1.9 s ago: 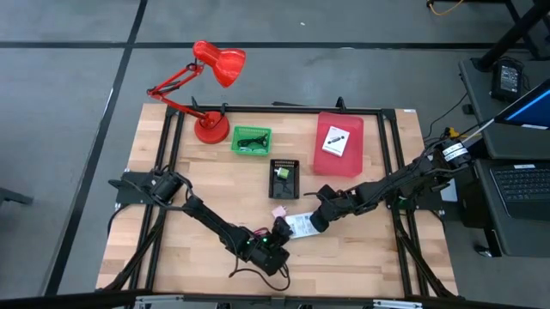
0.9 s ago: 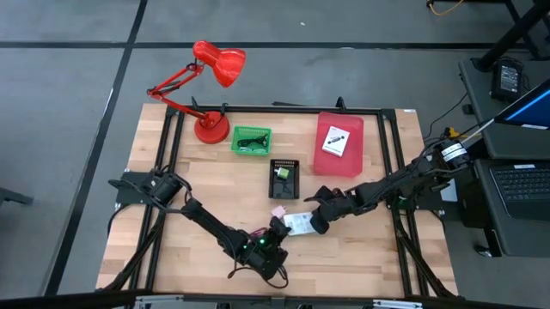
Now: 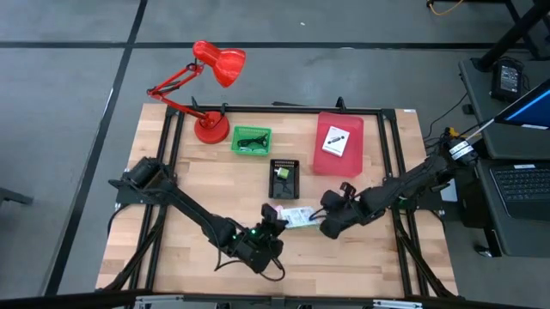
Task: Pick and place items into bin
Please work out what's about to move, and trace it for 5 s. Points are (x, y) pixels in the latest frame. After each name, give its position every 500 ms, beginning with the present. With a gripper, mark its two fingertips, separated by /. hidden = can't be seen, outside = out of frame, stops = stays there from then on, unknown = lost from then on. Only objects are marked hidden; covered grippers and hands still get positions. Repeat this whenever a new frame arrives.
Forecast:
white box with green edge: (298, 217) (288, 210) (284, 199) (279, 190) (273, 191) (273, 185) (272, 182) (286, 170) (304, 156) (324, 146) (332, 148)
robot's left gripper: (288, 222)/(287, 224) (272, 212)/(272, 214) (264, 198)/(263, 200) (263, 187)/(263, 188) (257, 188)/(257, 190) (258, 183)/(258, 185) (259, 175)/(258, 183) (245, 171)/(244, 178) (242, 175)/(242, 175) stops
robot's right gripper: (325, 210)/(325, 210) (321, 206)/(321, 206) (306, 211)/(306, 211) (297, 204)/(298, 202) (289, 200)/(291, 190) (287, 191)/(289, 183) (288, 186)/(288, 185) (292, 183)/(292, 182) (316, 163)/(316, 162) (337, 152)/(337, 152) (343, 156)/(343, 156)

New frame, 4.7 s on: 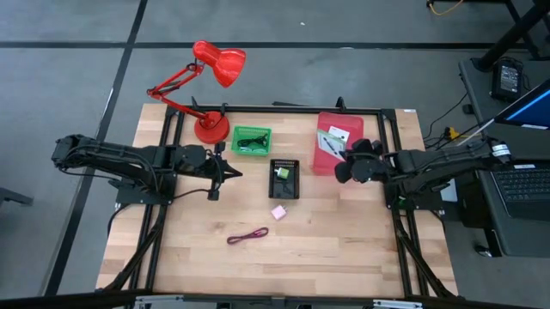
white box with green edge: (331, 144) (333, 150) (333, 151) (333, 152) (332, 153) (332, 154) (333, 158) stops
robot's left gripper: (242, 175)/(242, 175) (242, 175)/(242, 175) (242, 175)/(242, 175) (242, 175)/(242, 175) (242, 175)/(242, 175) (242, 175)/(242, 175) (242, 175)/(242, 175) (243, 174)/(243, 174) (243, 178)/(243, 178) (246, 194)/(246, 194) (254, 215)/(254, 215)
robot's right gripper: (342, 152)/(342, 152) (343, 158)/(344, 157) (342, 158)/(342, 158) (339, 160)/(340, 160) (339, 162)/(342, 160) (339, 161)/(342, 159) (343, 152)/(343, 152) (327, 147)/(327, 147) (313, 157)/(313, 157) (311, 177)/(311, 177) (313, 185)/(313, 185)

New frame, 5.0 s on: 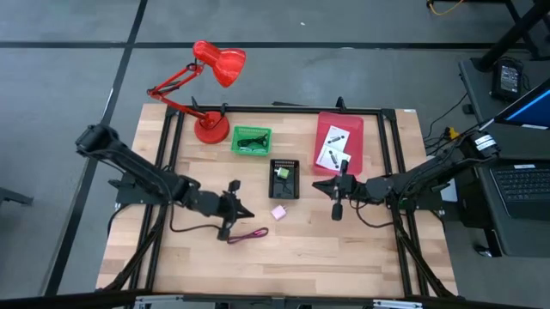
maroon coiled cable: (247, 235) (247, 235) (247, 235) (247, 235) (247, 235) (247, 236) (247, 236) (243, 235) (247, 232) (246, 221) (246, 211)
robot's left gripper: (254, 215)/(254, 215) (249, 228)/(249, 228) (247, 232)/(247, 232) (245, 226)/(245, 230) (244, 224)/(244, 233) (241, 230)/(241, 239) (239, 235)/(238, 239) (236, 237)/(236, 237) (238, 231)/(238, 232) (243, 227)/(243, 227) (243, 215)/(243, 215)

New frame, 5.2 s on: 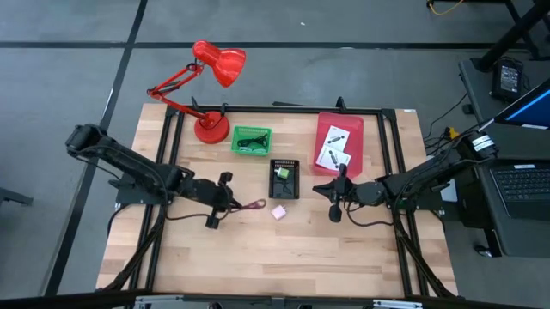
maroon coiled cable: (246, 207) (248, 184) (249, 159) (249, 146) (250, 140) stops
robot's left gripper: (242, 208)/(242, 208) (244, 190)/(244, 190) (244, 162)/(244, 162) (241, 151)/(241, 151) (242, 142)/(242, 142) (246, 137)/(246, 137) (244, 140)/(244, 141) (246, 136)/(246, 140) (254, 147)/(254, 148) (254, 164)/(254, 164) (245, 175)/(245, 175)
robot's right gripper: (313, 189)/(313, 189) (311, 180)/(311, 179) (311, 169)/(311, 169) (312, 158)/(312, 158) (312, 154)/(312, 154) (312, 154)/(312, 154) (312, 154)/(312, 154) (312, 154)/(312, 154) (312, 157)/(312, 157) (305, 178)/(305, 178) (289, 202)/(289, 202)

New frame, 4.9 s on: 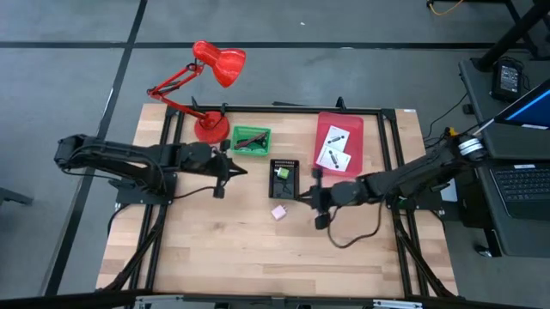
robot's left gripper: (247, 172)/(247, 172) (237, 182)/(237, 182) (235, 186)/(235, 186) stops
robot's right gripper: (295, 197)/(295, 197) (276, 207)/(276, 207) (273, 219)/(271, 211) (278, 223)/(274, 211) (280, 221)/(276, 210) (279, 221)/(275, 210) (281, 221)/(277, 210) (282, 220)/(279, 210) (282, 219)/(280, 212) (283, 218)/(281, 214) (276, 220)/(275, 215)

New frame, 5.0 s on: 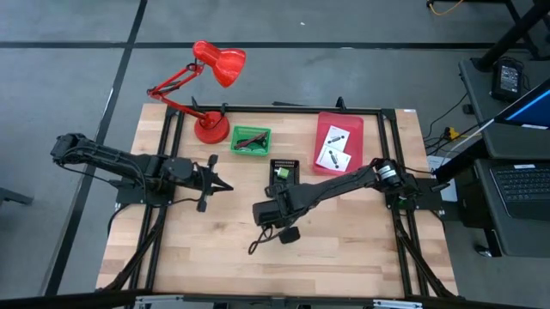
pink charger plug: hidden hidden hidden (275, 203) (285, 192) (288, 180) (287, 177) (284, 179) (280, 182) (279, 185) (278, 187)
robot's right gripper: (276, 220)/(275, 215) (269, 219)/(268, 214) (265, 217)/(264, 212) (268, 210)/(267, 204) (281, 196)/(280, 190) (283, 183)/(283, 177) (283, 178)/(284, 172) (276, 186)/(277, 180) stops

